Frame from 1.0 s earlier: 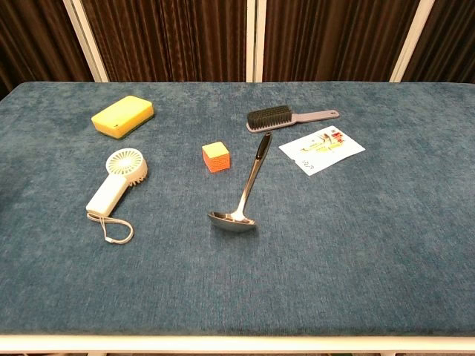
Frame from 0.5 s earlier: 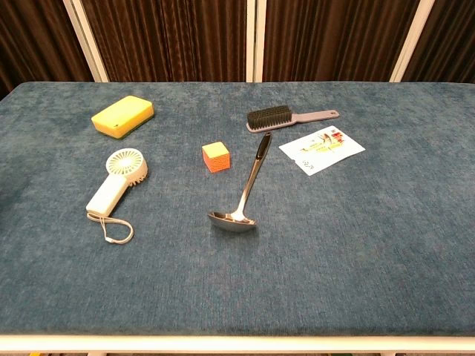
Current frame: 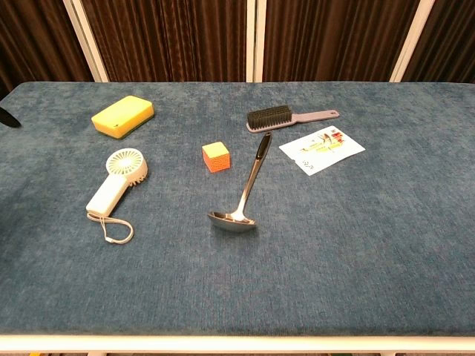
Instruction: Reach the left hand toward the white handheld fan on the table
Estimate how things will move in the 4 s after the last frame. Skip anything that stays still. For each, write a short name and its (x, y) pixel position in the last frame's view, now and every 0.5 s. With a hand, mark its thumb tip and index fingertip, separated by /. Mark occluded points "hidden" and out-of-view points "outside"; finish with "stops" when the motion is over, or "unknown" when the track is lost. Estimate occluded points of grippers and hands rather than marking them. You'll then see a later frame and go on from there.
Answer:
left robot hand: (0, 172)/(21, 126) (54, 201)/(88, 163) (76, 210)/(110, 175) (80, 207)/(113, 174) (81, 208)/(114, 176) (81, 212)/(115, 179) (77, 211)/(114, 181) (77, 202)/(112, 171) (44, 157)/(68, 115)

